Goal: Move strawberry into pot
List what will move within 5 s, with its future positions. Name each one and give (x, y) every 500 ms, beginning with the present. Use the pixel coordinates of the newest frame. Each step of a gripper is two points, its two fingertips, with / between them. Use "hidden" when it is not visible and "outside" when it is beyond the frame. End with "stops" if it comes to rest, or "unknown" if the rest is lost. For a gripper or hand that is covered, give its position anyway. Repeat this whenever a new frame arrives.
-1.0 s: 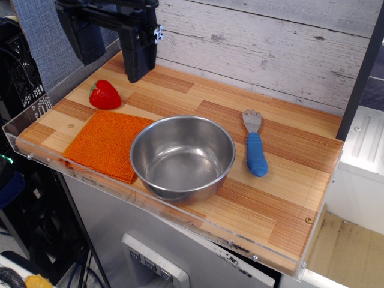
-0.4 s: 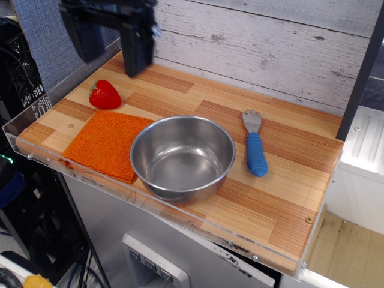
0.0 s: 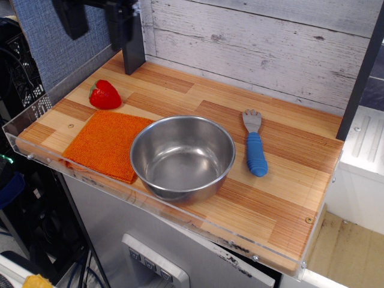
red strawberry: (105, 95) (105, 95) (105, 95) (105, 95) (103, 95) (109, 93) (107, 80) (143, 84) (179, 88) (176, 121) (173, 154)
black robot gripper: (78, 37)/(119, 48) (64, 40)/(100, 50) (68, 59)/(101, 69) (77, 80)/(107, 89) (81, 96)/(111, 106) (92, 97)/(120, 106) (88, 85)/(118, 91) (120, 89)/(155, 101) (151, 92)/(192, 111) (152, 122)/(188, 142) (152, 151)/(184, 172)

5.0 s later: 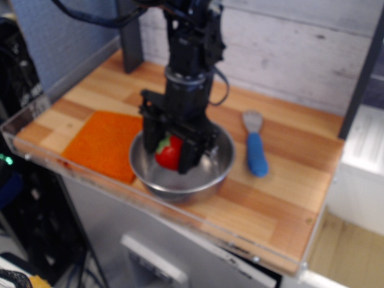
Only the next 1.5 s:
red strawberry: (173, 154) (175, 171) (182, 166) (182, 166)
black robot gripper: (152, 151)/(184, 172) (145, 127)/(185, 150) (101, 71)/(149, 86) (114, 68)/(158, 83)

